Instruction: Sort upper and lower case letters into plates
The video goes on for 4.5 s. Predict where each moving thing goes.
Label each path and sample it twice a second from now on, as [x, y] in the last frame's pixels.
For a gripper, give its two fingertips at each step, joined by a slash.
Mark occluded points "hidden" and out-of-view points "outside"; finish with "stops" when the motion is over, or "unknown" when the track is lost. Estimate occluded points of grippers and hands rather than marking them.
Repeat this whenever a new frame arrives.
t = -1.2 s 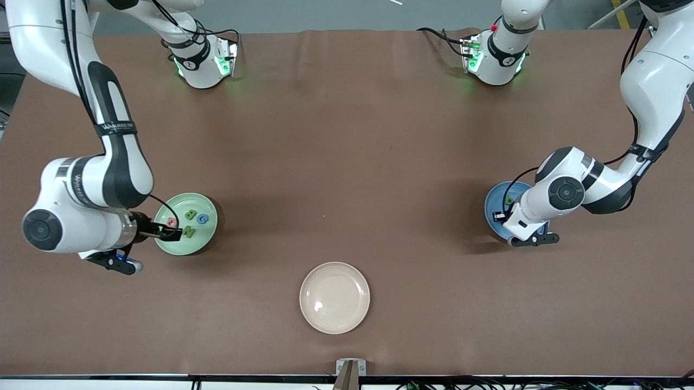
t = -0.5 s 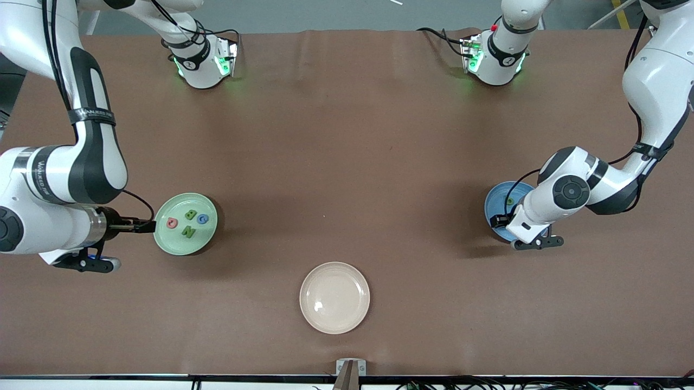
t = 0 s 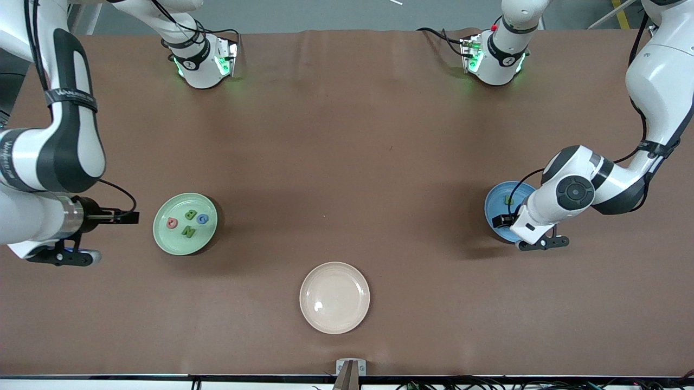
robot's left gripper: [500, 225]/[529, 222] [493, 220]/[522, 217] [477, 214]/[507, 211] [493, 220]/[524, 217] [554, 207]/[590, 205] [598, 168]/[639, 165] [613, 141]/[658, 139] [598, 152]/[643, 151] stops
robot's right gripper: [102, 216]/[138, 219] [80, 209]/[118, 212] [67, 213]/[107, 217] [72, 215]/[112, 218] [64, 210]/[103, 214] [59, 193]/[99, 197] [52, 168]/[93, 172] [51, 150]/[91, 153] [51, 135]/[92, 139] [46, 129]/[88, 132]

